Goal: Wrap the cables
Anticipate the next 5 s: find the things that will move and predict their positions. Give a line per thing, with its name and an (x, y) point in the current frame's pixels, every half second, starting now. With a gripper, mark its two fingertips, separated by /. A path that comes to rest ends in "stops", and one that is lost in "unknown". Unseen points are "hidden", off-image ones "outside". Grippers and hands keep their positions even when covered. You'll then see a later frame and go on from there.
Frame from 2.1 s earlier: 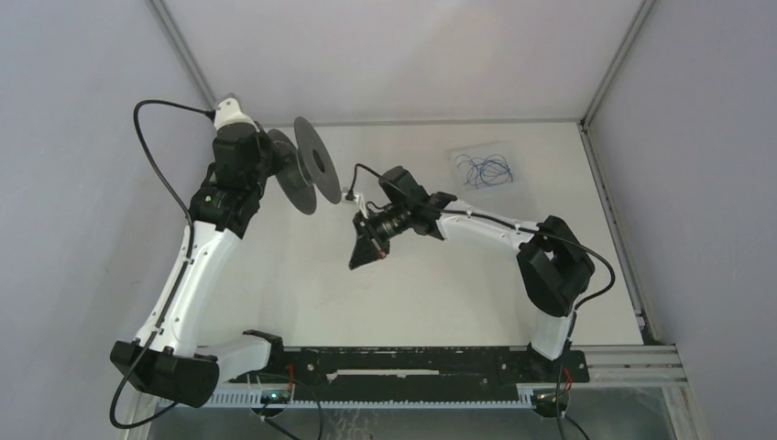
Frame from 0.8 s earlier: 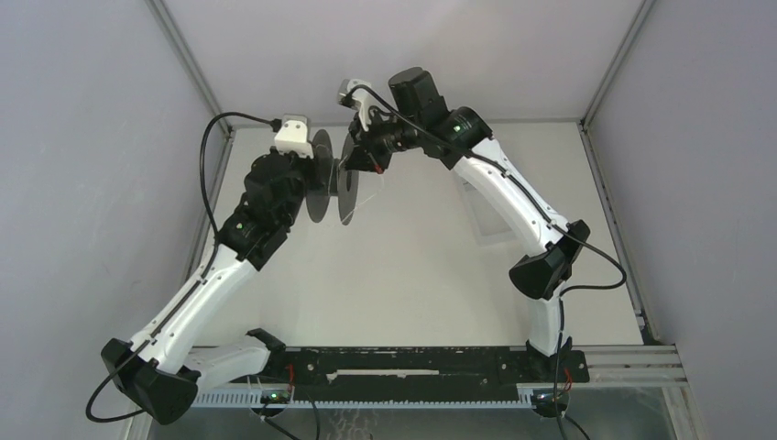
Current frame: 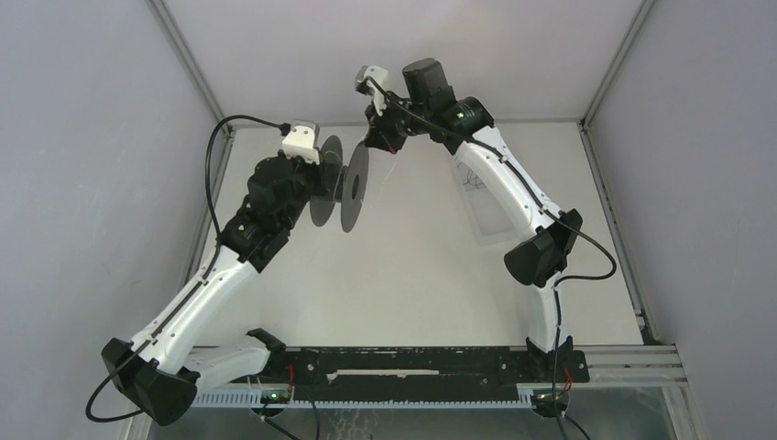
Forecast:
dark grey spool: (340, 184) (341, 192) (334, 191) (328, 190) (321, 189) (315, 185) (313, 182) (313, 181) (319, 184) (325, 186) (330, 188)
thin white cable: (368, 171) (369, 181) (357, 196) (344, 212) (332, 224) (322, 218) (319, 204) (317, 198) (319, 198) stops
robot's left gripper: (324, 158)/(324, 158) (327, 166)/(327, 166) (321, 176)/(321, 176) (313, 173)/(313, 173) (293, 170)/(293, 170) (286, 169)/(286, 169) (285, 165)/(285, 165) (286, 163)/(286, 163) (291, 164)/(291, 164) (299, 166)/(299, 166) (304, 170)/(304, 170)
robot's right gripper: (368, 141)/(368, 141) (378, 154)/(378, 154) (390, 188)/(390, 188) (372, 223)/(372, 223) (349, 253)/(349, 253) (338, 246)/(338, 246) (328, 227)/(328, 227) (321, 218)/(321, 218) stops

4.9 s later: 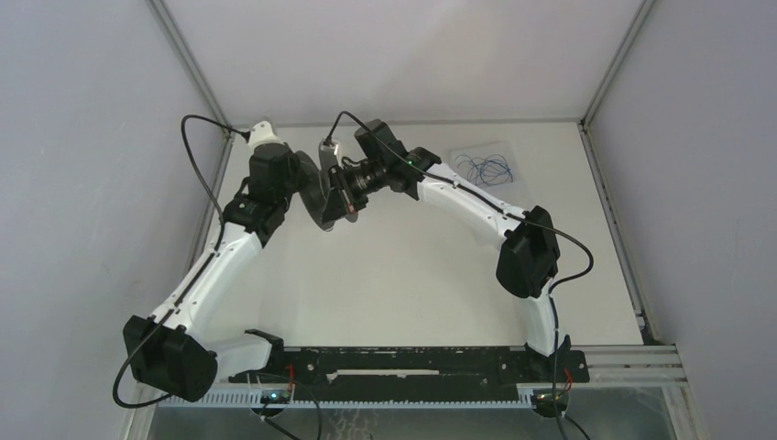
dark grey spool: (328, 187) (334, 191) (338, 194) (342, 196) (346, 199) (341, 195) (337, 191) (333, 185) (330, 179) (328, 173) (333, 170)
thin white cable: (324, 199) (327, 201) (329, 202) (332, 204) (336, 207) (335, 204) (334, 201) (333, 196) (333, 191) (333, 186) (338, 182)
robot's left gripper: (302, 167)/(302, 167) (308, 171)/(308, 171) (312, 172)/(312, 172) (314, 176)/(314, 176) (317, 183)/(317, 183) (312, 182)/(312, 182) (309, 180)/(309, 180) (305, 178)/(305, 178) (297, 170)/(297, 170) (301, 170)/(301, 170) (301, 165)/(301, 165)
robot's right gripper: (321, 224)/(321, 224) (320, 219)/(320, 219) (322, 211)/(322, 211) (324, 211)/(324, 211) (330, 218)/(330, 218) (327, 220)/(331, 217) (324, 226)/(334, 217) (324, 231)/(337, 216) (342, 234)/(356, 220) (357, 233)/(370, 218) (380, 222)/(389, 207)

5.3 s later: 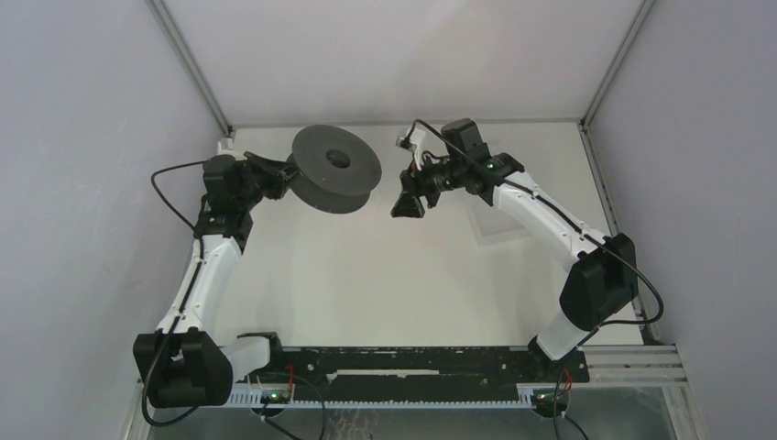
robot's right gripper: (391, 214)/(399, 200) (379, 213)/(385, 203) (374, 204)/(376, 202) (367, 203)/(367, 203) (371, 198)/(371, 198) (367, 188)/(367, 188) (367, 186)/(367, 186) (368, 186)/(369, 186) (376, 183)/(380, 184) (384, 190)/(388, 190) (375, 203)/(375, 203)

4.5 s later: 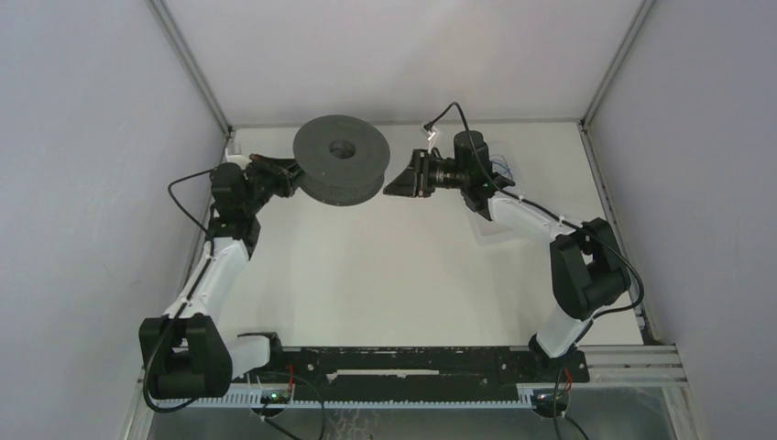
dark grey spool: (341, 160) (338, 164) (334, 174) (332, 182) (338, 184) (346, 188) (361, 196) (372, 196) (376, 195) stops
thin white cable: (348, 174) (345, 177) (340, 190) (333, 196) (336, 198) (347, 202) (365, 210) (378, 210) (383, 208) (386, 208) (389, 209)
robot's left gripper: (312, 159)/(312, 159) (307, 163)/(307, 163) (307, 169)/(307, 169) (303, 179)/(303, 179) (307, 177)/(307, 177) (317, 176)/(317, 176) (334, 190)/(334, 190) (348, 193)/(348, 193) (355, 204)/(356, 202) (356, 209)/(358, 207) (354, 220)/(359, 213)
robot's right gripper: (383, 191)/(387, 191) (374, 205)/(374, 205) (345, 205)/(345, 205) (339, 200)/(339, 200) (341, 200)/(341, 200) (354, 211)/(354, 211) (372, 223)/(372, 223) (386, 229)/(386, 229) (391, 224)/(391, 224) (399, 231)/(399, 231) (396, 230)/(396, 230)

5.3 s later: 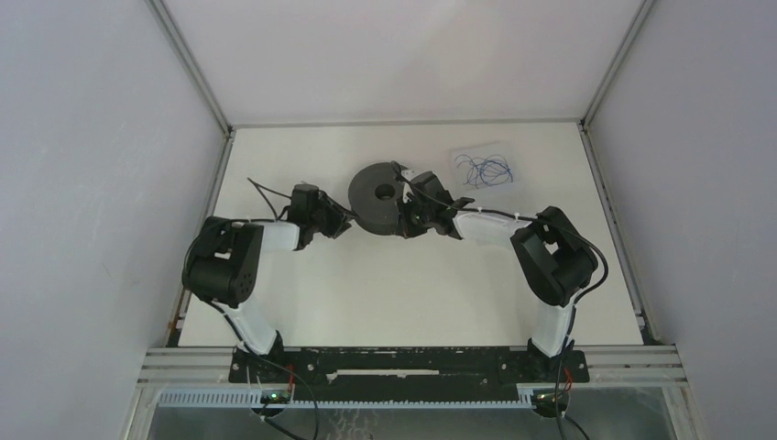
dark grey spool: (384, 198) (384, 198) (382, 197) (381, 196) (381, 196) (381, 196) (384, 195) (389, 191) (394, 185) stops
thin white cable: (391, 209) (391, 209) (390, 208) (390, 207) (390, 207) (390, 207) (392, 206) (398, 202) (402, 197) (405, 194) (408, 191)
robot's left gripper: (351, 223)/(356, 216) (344, 222)/(350, 213) (337, 217)/(342, 208) (328, 195)/(333, 186) (345, 168)/(354, 158) (347, 172)/(361, 164) (357, 173)/(361, 171) (356, 181)/(356, 181) (361, 187)/(361, 187) (360, 189)/(361, 189) (343, 176)/(354, 171)
robot's right gripper: (396, 232)/(396, 232) (402, 228)/(402, 228) (402, 230)/(402, 230) (399, 230)/(399, 230) (399, 229)/(399, 229) (399, 230)/(399, 230) (399, 231)/(399, 231) (404, 226)/(404, 226) (403, 219)/(405, 220) (410, 223)/(414, 223) (436, 199)/(451, 199)

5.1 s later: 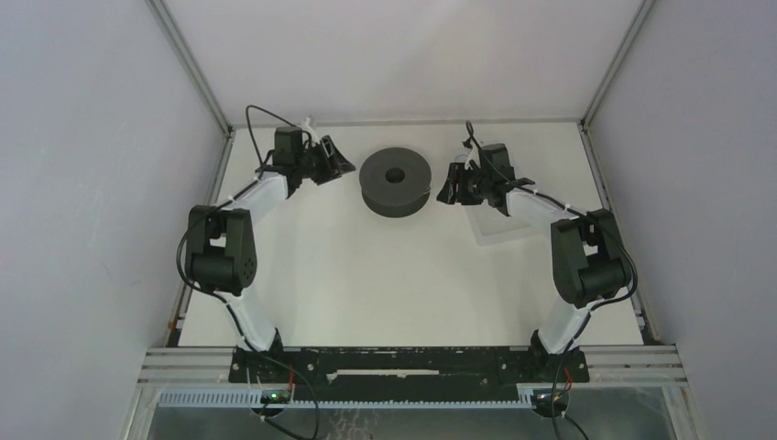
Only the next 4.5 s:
robot's left gripper: (343, 174)/(354, 168) (357, 175)/(368, 170) (375, 203)/(378, 203) (365, 207)/(375, 208) (351, 153)/(372, 153) (365, 163)/(386, 161) (375, 174)/(390, 172) (375, 178)/(390, 176) (375, 181)/(390, 179) (378, 188)/(391, 187)
robot's right gripper: (437, 198)/(452, 198) (437, 196)/(451, 194) (442, 196)/(456, 195) (447, 185)/(462, 181) (445, 185)/(459, 181) (423, 195)/(446, 192) (420, 189)/(443, 192) (416, 181)/(439, 187) (413, 183)/(432, 192) (408, 185)/(424, 191)

